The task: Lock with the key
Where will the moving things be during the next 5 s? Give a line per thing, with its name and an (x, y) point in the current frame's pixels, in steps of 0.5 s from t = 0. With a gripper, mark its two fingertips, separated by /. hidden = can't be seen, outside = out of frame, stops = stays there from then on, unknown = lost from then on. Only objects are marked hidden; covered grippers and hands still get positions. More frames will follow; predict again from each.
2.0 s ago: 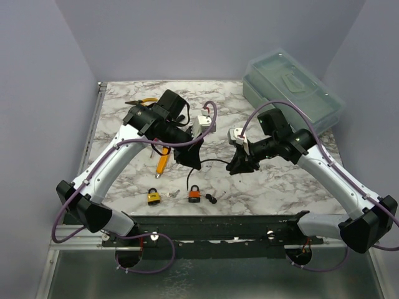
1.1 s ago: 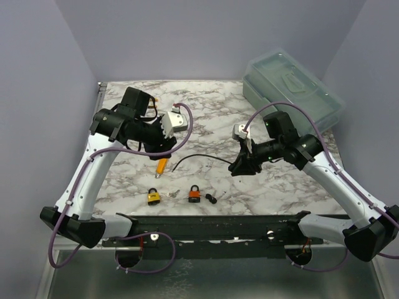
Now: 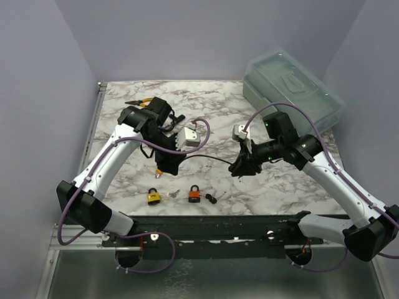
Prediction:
black cable padlock: (209, 162) (209, 160) (215, 149) (222, 134) (225, 132) (226, 131) (226, 131) (225, 130) (225, 130) (224, 131) (224, 133)
small silver keys: (239, 177) (240, 176) (240, 173) hidden hidden hidden (232, 155) (230, 155) (230, 155) (232, 155) (230, 159)
robot's left gripper: (177, 164)/(178, 174) (180, 169)/(180, 169) (193, 155)/(193, 155) (214, 141)/(214, 141) (222, 131)/(222, 131) (225, 131)/(225, 132) (226, 135)/(226, 135) (226, 136)/(226, 137) (225, 136)/(226, 136) (214, 124)/(217, 134) (229, 127)/(230, 139)
robot's right gripper: (232, 172)/(232, 168) (232, 173)/(232, 169) (228, 164)/(229, 160) (225, 150)/(226, 145) (225, 146)/(226, 141) (224, 146)/(225, 141) (222, 146)/(223, 141) (221, 146)/(222, 142) (221, 145)/(222, 142) (225, 146)/(226, 141) (221, 148)/(222, 144)

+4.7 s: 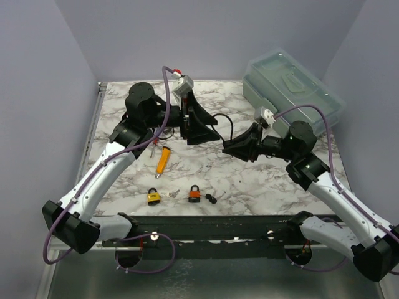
black cable padlock: (225, 132) (224, 135) (222, 137) (221, 140) (222, 141) (233, 113) (241, 94) (243, 90) stops
small silver keys: (232, 156) (229, 160) (226, 165) (224, 169) (224, 171) (228, 140) (231, 121) (231, 116) (231, 118) (231, 119) (231, 121)
robot's left gripper: (218, 122)/(220, 136) (234, 132)/(234, 135) (232, 139)/(232, 139) (230, 143)/(231, 143) (231, 145)/(231, 145) (207, 105)/(214, 114) (216, 110)/(222, 118) (226, 113)/(231, 119) (229, 112)/(232, 116) (231, 113)/(231, 113) (232, 115)/(232, 115)
robot's right gripper: (223, 148)/(224, 144) (220, 148)/(221, 144) (220, 154)/(220, 144) (221, 164)/(220, 157) (220, 161)/(220, 160) (225, 142)/(226, 141) (232, 107)/(233, 106) stops

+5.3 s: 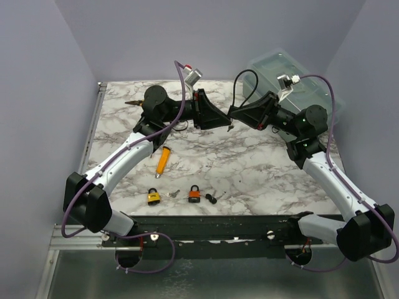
robot's left gripper: (230, 118)/(231, 120) (230, 113)/(232, 118) (234, 113)/(236, 118) (235, 117)/(236, 119) (232, 117)/(233, 121) (230, 111)/(233, 117) (233, 114)/(234, 114) (234, 117)/(234, 118) (234, 126)/(234, 126) (229, 131)/(228, 135) (223, 116)/(225, 125)

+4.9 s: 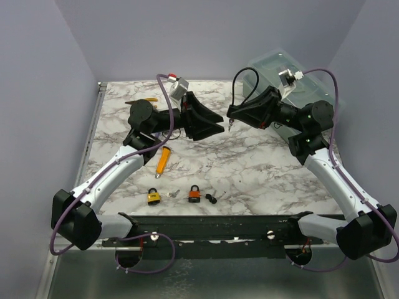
black cable padlock: (242, 92) (243, 92) (242, 92) (241, 92) (237, 120) (233, 148) (230, 173) (234, 182) (234, 187) (232, 185) (231, 184)
small silver keys: (231, 125) (231, 125) (230, 128) (230, 138) (219, 136) (208, 135) (200, 133) stops
robot's left gripper: (223, 117)/(224, 127) (231, 114)/(232, 119) (233, 119)/(233, 119) (232, 137)/(232, 137) (229, 146)/(229, 146) (208, 138)/(208, 138) (200, 131)/(200, 131) stops
robot's right gripper: (231, 111)/(231, 109) (231, 111)/(231, 108) (232, 111)/(232, 108) (231, 109)/(231, 106) (230, 110)/(230, 107) (233, 165)/(233, 164) (232, 188)/(233, 188) (234, 195)/(236, 196) (234, 198)/(236, 200) (231, 192)/(240, 198) (229, 188)/(242, 194)

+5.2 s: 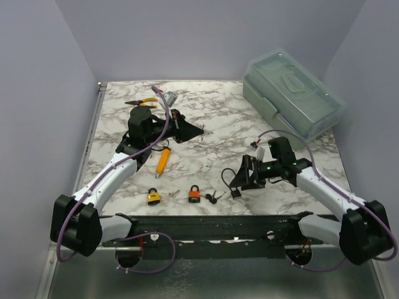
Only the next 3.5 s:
small silver keys: (203, 133) (214, 139) hidden hidden hidden (249, 188) stops
robot's left gripper: (202, 130)/(203, 130) (230, 152)/(230, 153) (254, 178)/(254, 178) (254, 185)/(254, 186) (248, 178)/(253, 181) (210, 130)/(222, 138) (141, 122)/(164, 131) (100, 155)/(127, 157)
robot's right gripper: (230, 185)/(241, 188) (239, 174)/(246, 161) (243, 176)/(248, 159) (243, 176)/(248, 160) (244, 175)/(248, 157) (248, 167)/(257, 149) (262, 154)/(280, 143) (275, 155)/(297, 147)

